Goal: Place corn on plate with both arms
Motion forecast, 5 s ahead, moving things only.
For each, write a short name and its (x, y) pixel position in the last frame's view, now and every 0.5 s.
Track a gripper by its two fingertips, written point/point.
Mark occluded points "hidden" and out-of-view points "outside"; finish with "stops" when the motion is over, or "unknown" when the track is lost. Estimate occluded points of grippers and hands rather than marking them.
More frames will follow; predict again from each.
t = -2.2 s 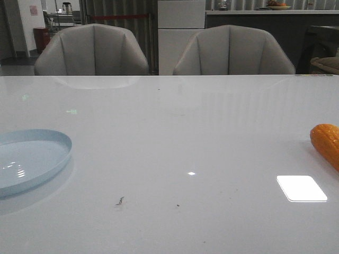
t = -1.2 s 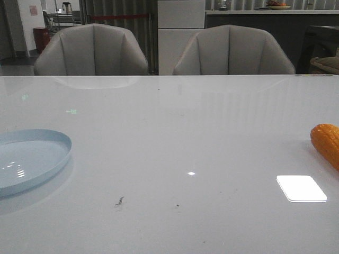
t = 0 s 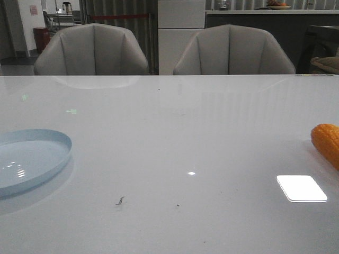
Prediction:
light blue plate: (12, 161) (12, 161) (12, 161) (12, 161) (13, 159) (26, 140) (87, 83) (126, 106) (160, 144) (179, 164) (179, 164)
robot's left gripper: outside outside outside outside outside outside (34, 69)/(41, 68) (108, 112)/(115, 112) (124, 141)/(138, 141) (107, 86)/(124, 90) outside

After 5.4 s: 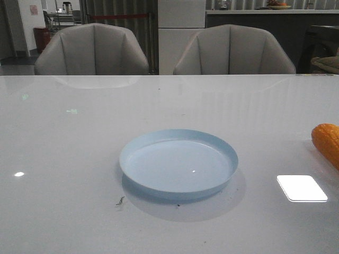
orange corn cob: (337, 149) (337, 149) (337, 149) (334, 138) (330, 120) (309, 89) (230, 112) (186, 132) (185, 148) (184, 153) (184, 153)
robot's right gripper: outside outside outside (332, 136)/outside (334, 157)/outside (292, 87)/(317, 85) (187, 94)/(209, 89) (167, 155)/(188, 144) (163, 152)/(188, 140) (175, 52)/(205, 50) outside

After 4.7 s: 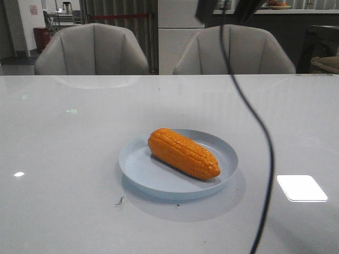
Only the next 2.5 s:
robot's right gripper: (210, 10)/(242, 10) outside outside outside outside outside

